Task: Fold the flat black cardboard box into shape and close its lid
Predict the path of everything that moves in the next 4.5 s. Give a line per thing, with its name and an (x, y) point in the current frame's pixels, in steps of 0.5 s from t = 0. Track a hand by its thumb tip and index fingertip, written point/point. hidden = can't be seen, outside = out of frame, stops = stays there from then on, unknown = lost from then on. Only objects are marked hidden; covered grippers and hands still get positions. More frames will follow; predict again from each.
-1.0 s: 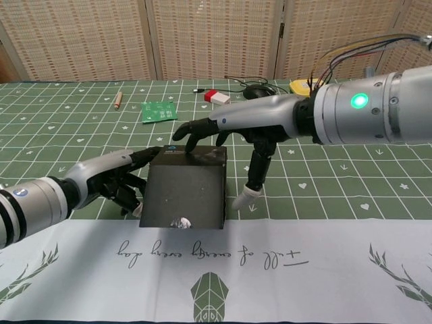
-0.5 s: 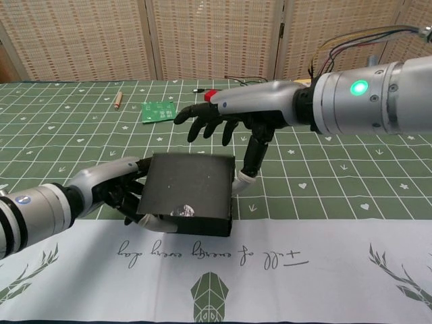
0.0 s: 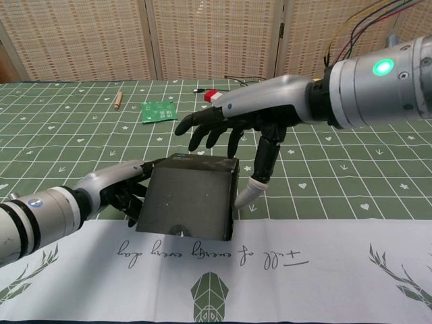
black cardboard box: (190, 196) (192, 200) (200, 207) (208, 205) (208, 204) (206, 199) (203, 194) (205, 188) stops
left robot hand: (169, 224)/(173, 160) (172, 225)/(177, 159) (165, 223)/(163, 154) (139, 211)/(145, 142) (131, 202)/(137, 136) (128, 196)/(133, 133) (126, 191)/(130, 128) (122, 176)/(126, 112) (55, 141)/(61, 66) outside
right robot hand: (236, 206)/(176, 133) (204, 197)/(158, 119) (209, 215)/(164, 141) (225, 211)/(171, 142) (235, 210)/(179, 154) (238, 204)/(190, 160) (236, 193)/(199, 160) (238, 165)/(197, 131) (362, 91)/(325, 22) outside

